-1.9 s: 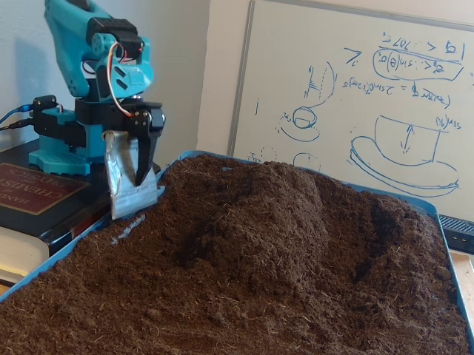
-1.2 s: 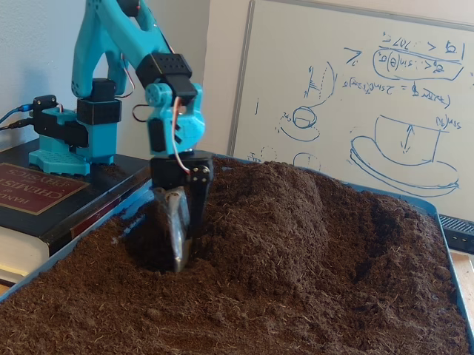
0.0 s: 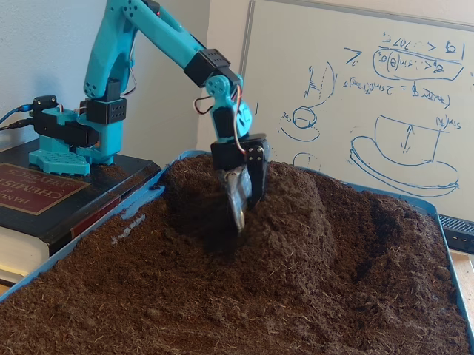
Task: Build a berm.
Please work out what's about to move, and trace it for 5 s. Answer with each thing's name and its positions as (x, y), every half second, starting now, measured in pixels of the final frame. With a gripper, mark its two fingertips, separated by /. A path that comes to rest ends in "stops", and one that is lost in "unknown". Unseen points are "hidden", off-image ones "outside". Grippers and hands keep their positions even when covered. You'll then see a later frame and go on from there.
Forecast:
silver foil scoop: (236, 202) (233, 204) (216, 187) (185, 183) (199, 180) (220, 188) (256, 167) (295, 139) (335, 112) (368, 187) (345, 241)
brown soil mound: (271, 228) (272, 228) (271, 228) (271, 228) (271, 228) (273, 227) (278, 228) stops
black robot gripper: (250, 207)/(239, 209) (247, 206)/(236, 211) (224, 192)/(217, 195) (195, 186)/(187, 188) (207, 182)/(199, 185) (231, 197)/(221, 197) (269, 177)/(259, 178) (307, 144)/(300, 147) (346, 110)/(340, 115) (379, 184)/(372, 189) (357, 242)/(349, 246)

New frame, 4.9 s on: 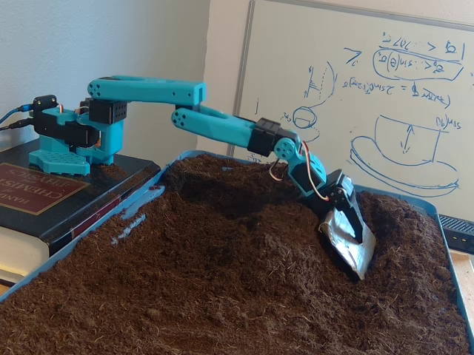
silver foil scoop: (349, 242) (330, 237) (317, 227) (317, 209) (354, 186) (345, 201) (336, 207) (321, 205) (311, 190) (354, 191) (373, 213)
brown soil mound: (280, 229) (276, 229) (270, 227) (268, 227) (267, 227) (267, 227) (266, 227) (264, 226) stops
black robot gripper: (361, 243)/(353, 246) (340, 241)/(333, 243) (325, 232)/(317, 234) (325, 212)/(317, 214) (362, 185)/(355, 189) (354, 198)/(347, 203) (345, 207)/(338, 210) (330, 208)/(322, 210) (319, 193)/(311, 195) (363, 190)/(356, 194) (385, 211)/(377, 216)

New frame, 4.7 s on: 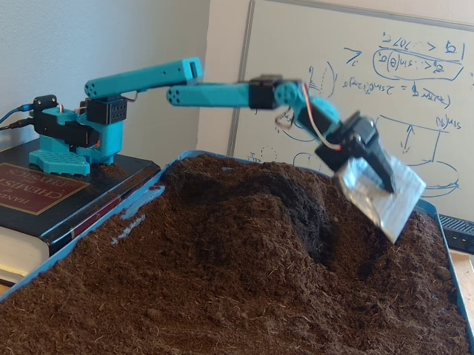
silver foil scoop: (382, 196) (367, 224) (352, 253) (336, 274) (317, 267) (300, 254) (291, 241) (302, 182) (320, 220) (317, 228) (315, 237)
black robot gripper: (393, 193)/(386, 198) (379, 223)/(371, 228) (364, 253)/(356, 257) (348, 276)/(340, 279) (328, 271)/(321, 274) (311, 260)/(303, 261) (301, 246)/(293, 248) (310, 186)/(302, 188) (328, 223)/(321, 225) (326, 233)/(318, 235) (324, 243)/(316, 244)

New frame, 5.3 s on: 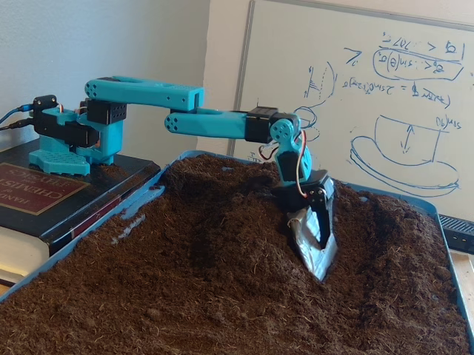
silver foil scoop: (313, 243) (295, 228) (295, 155) (237, 78) (195, 171) (179, 167) (167, 169) (162, 170) stops
black robot gripper: (323, 248)/(315, 250) (304, 235)/(295, 235) (304, 162)/(296, 163) (246, 87)/(238, 88) (205, 174)/(198, 177) (189, 170)/(181, 174) (176, 172)/(169, 175) (171, 173)/(164, 176) stops

